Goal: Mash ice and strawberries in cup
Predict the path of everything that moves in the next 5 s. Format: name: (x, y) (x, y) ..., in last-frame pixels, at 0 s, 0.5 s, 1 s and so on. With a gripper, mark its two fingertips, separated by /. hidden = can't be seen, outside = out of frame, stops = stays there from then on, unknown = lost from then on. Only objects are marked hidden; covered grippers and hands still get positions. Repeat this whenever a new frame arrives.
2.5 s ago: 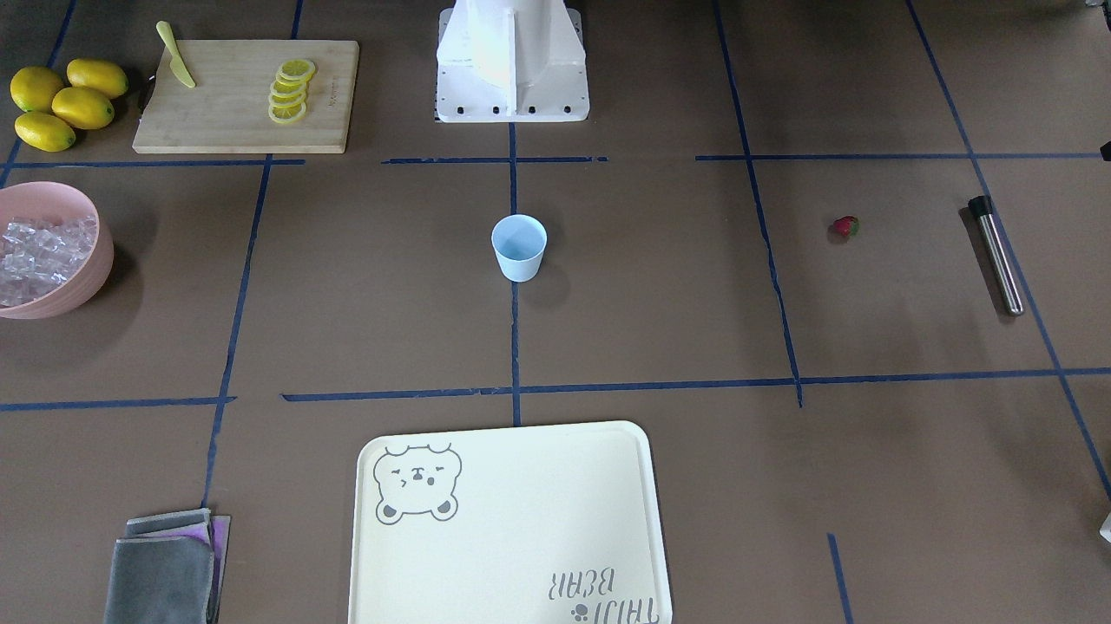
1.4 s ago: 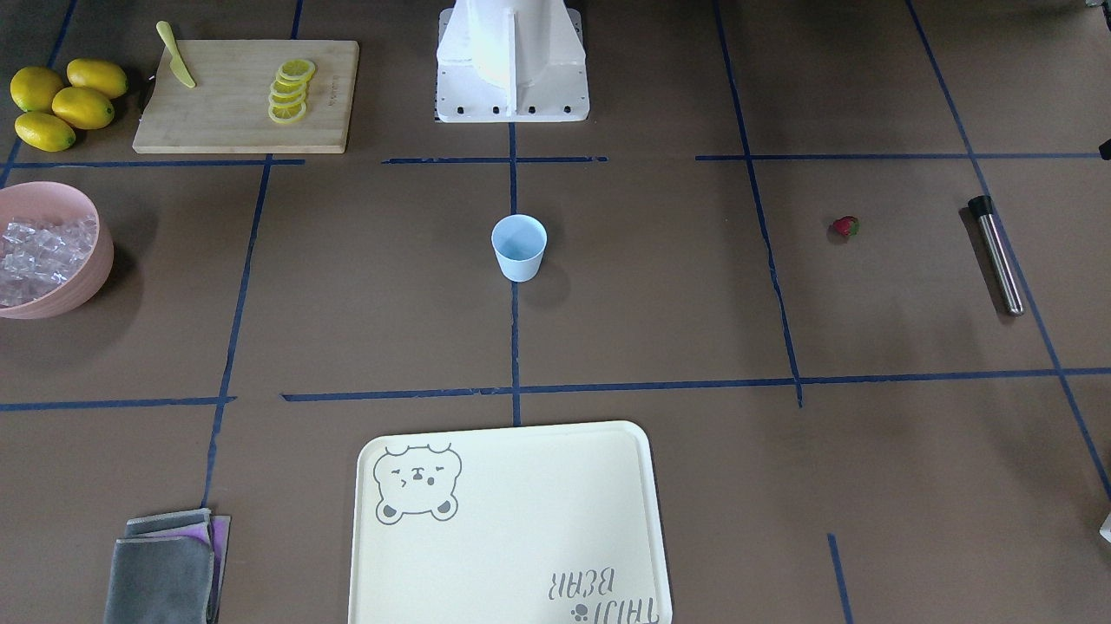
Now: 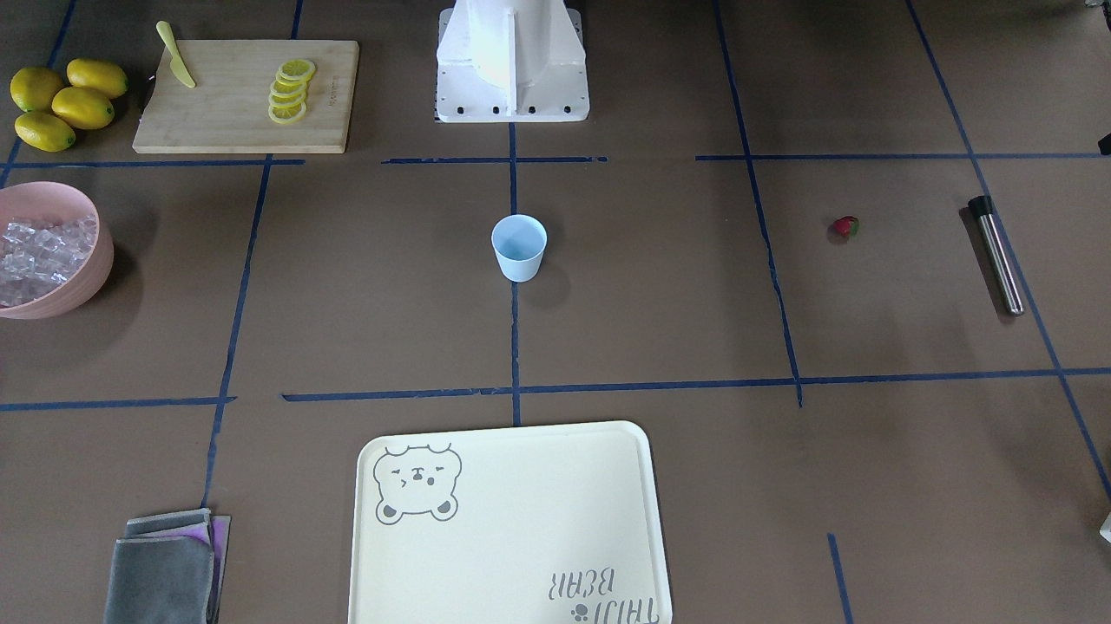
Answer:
robot's right gripper: outside outside (39, 210)/outside (51, 211)/outside (50, 216)/outside (47, 221)/outside (46, 223)/outside (47, 226)/(0, 240) (46, 228)/(3, 241) (41, 231)/(24, 236) (30, 217)/(13, 222)

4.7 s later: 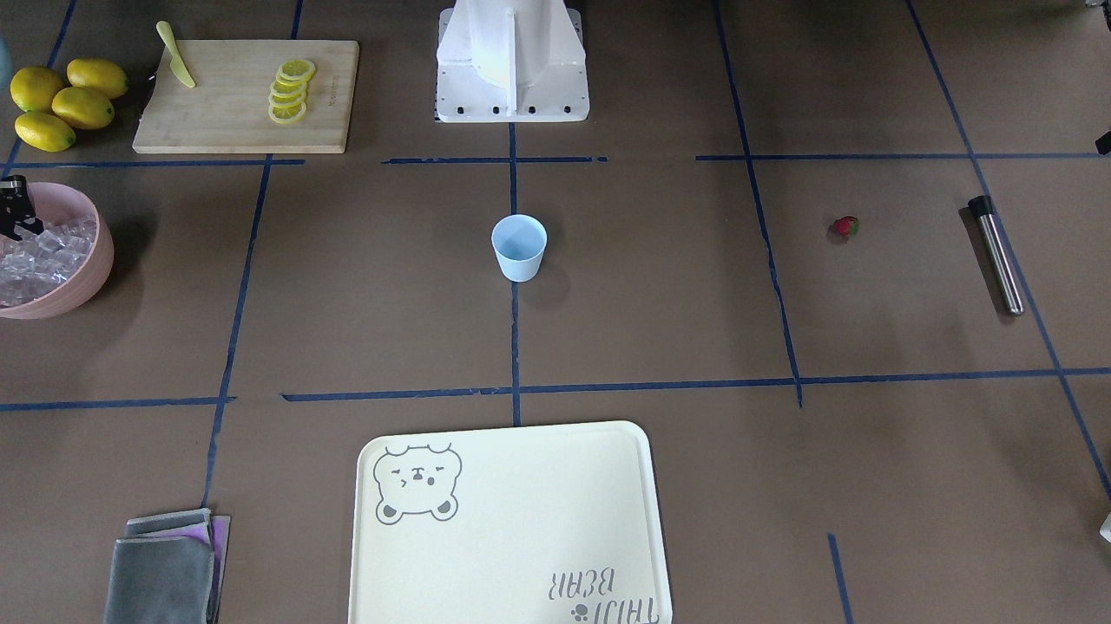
clear ice cube: (24, 234) (35, 213) (91, 197) (247, 196) (368, 205) (488, 214) (509, 219) (514, 230) (515, 248) stops
robot's right gripper: (42, 229)/(26, 234) (28, 206)/(11, 211) (86, 196)/(70, 201) (284, 189)/(269, 191) (471, 183)/(456, 183) (509, 211)/(495, 210) (521, 219)/(507, 218) (527, 222)/(511, 221) (533, 219)/(490, 216) (403, 215)/(347, 210) (192, 207)/(134, 203)

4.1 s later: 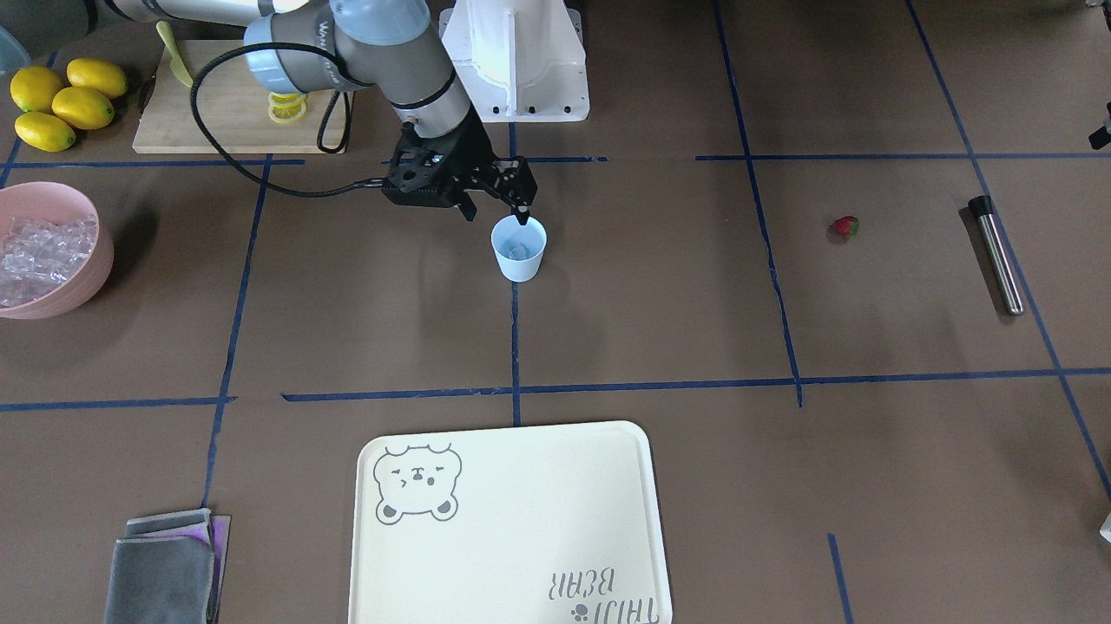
clear ice cube: (61, 239) (61, 239) (61, 239) (61, 239) (61, 239) (61, 239) (61, 239) (61, 239) (61, 239) (61, 235) (61, 217)
robot's right gripper: (523, 217)/(474, 214) (354, 212)/(299, 207) (156, 207)/(97, 202) (86, 207)/(28, 200) (70, 228)/(16, 218) (70, 242)/(20, 232) (71, 247)/(30, 238) (70, 248)/(34, 240) (71, 247)/(37, 240) (66, 243)/(51, 240) (58, 223)/(44, 221)

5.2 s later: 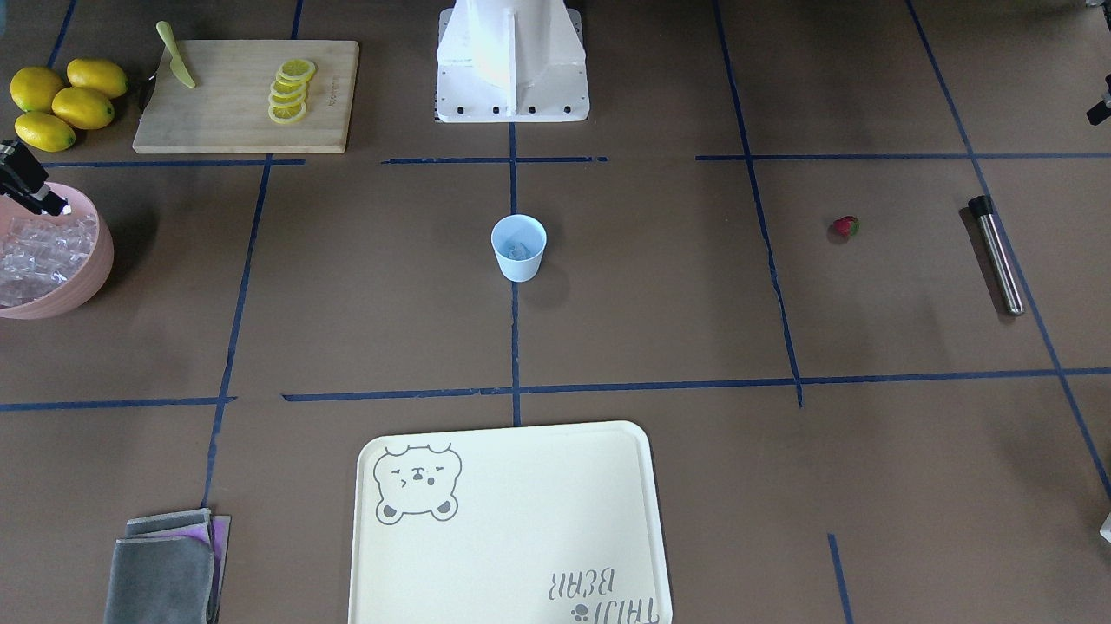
clear ice cube: (61, 208) (263, 202) (419, 200) (468, 210) (516, 219) (518, 233) (521, 247) stops
robot's right gripper: (65, 211)/(51, 210) (253, 202)/(240, 201) (466, 206)/(452, 204) (525, 218)/(511, 215) (527, 218)/(513, 215) (530, 221)/(498, 214) (375, 233)/(343, 222) (145, 217)/(99, 205) (53, 216)/outside (43, 221)/outside (45, 237)/outside

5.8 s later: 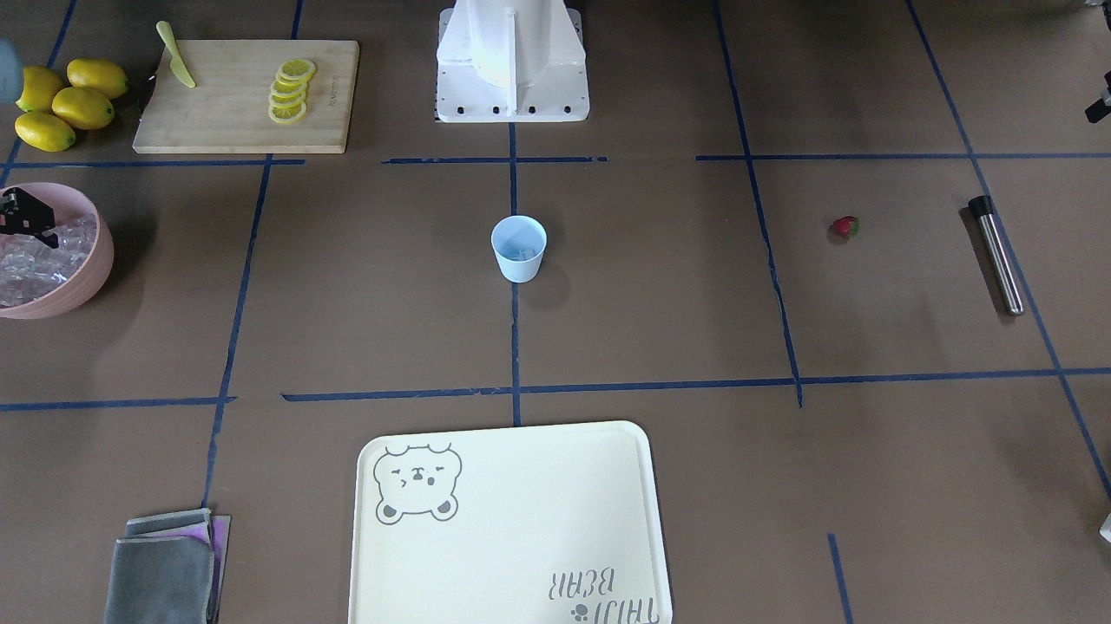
clear ice cube: (24, 258) (24, 258) (24, 258) (52, 246) (172, 221) (421, 203) (474, 210) (504, 220) (516, 233) (517, 249) (517, 250)
robot's left gripper: outside/(1091, 119) outside/(1090, 119) outside/(1091, 119) outside/(1091, 119) outside/(1090, 118) outside/(1082, 109) outside/(1078, 105) outside/(1078, 105) outside/(1078, 106) (1100, 127)/(1052, 116) (1001, 152)/(952, 147)
robot's right gripper: (56, 243)/outside (59, 247)/(1, 264) (47, 257)/(25, 264) (46, 242)/(25, 248) (188, 217)/(170, 220) (445, 198)/(429, 198) (527, 199)/(511, 199) (531, 221)/(515, 220) (545, 214)/(505, 213) (474, 184)/(419, 185) (225, 205)/(172, 203)

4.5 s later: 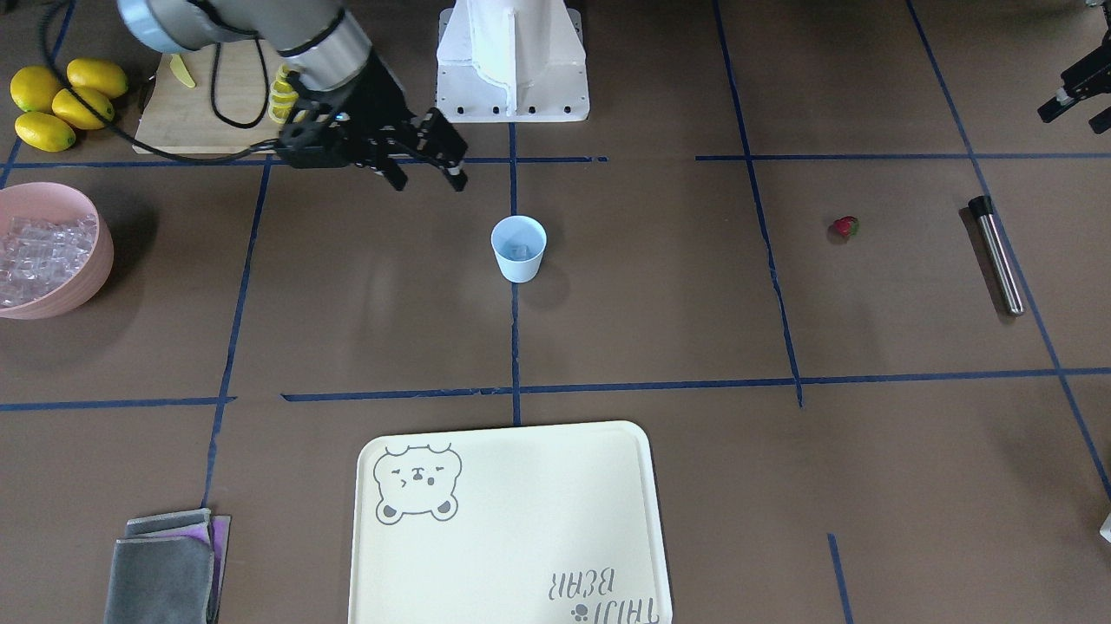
red strawberry: (844, 227) (844, 227) (844, 227) (844, 227) (844, 227) (844, 227) (843, 227) (840, 229) (749, 227) (649, 225) (578, 219)
robot's left gripper: (1093, 128)/(1045, 118) (995, 154)/(945, 149) (918, 174)/(866, 175) (892, 195)/(839, 197) (883, 218)/(830, 220) (877, 231)/(826, 230) (865, 230)/(815, 229) (846, 232)/(822, 231) (811, 232)/(793, 230) (656, 233)/(637, 230) (550, 212)/(530, 209)
robot's right gripper: (459, 185)/(404, 186) (210, 204)/(156, 203) (126, 200)/(71, 202) (123, 207)/(68, 208) (123, 210)/(68, 211) (124, 208)/(69, 209) (124, 210)/(69, 211) stops

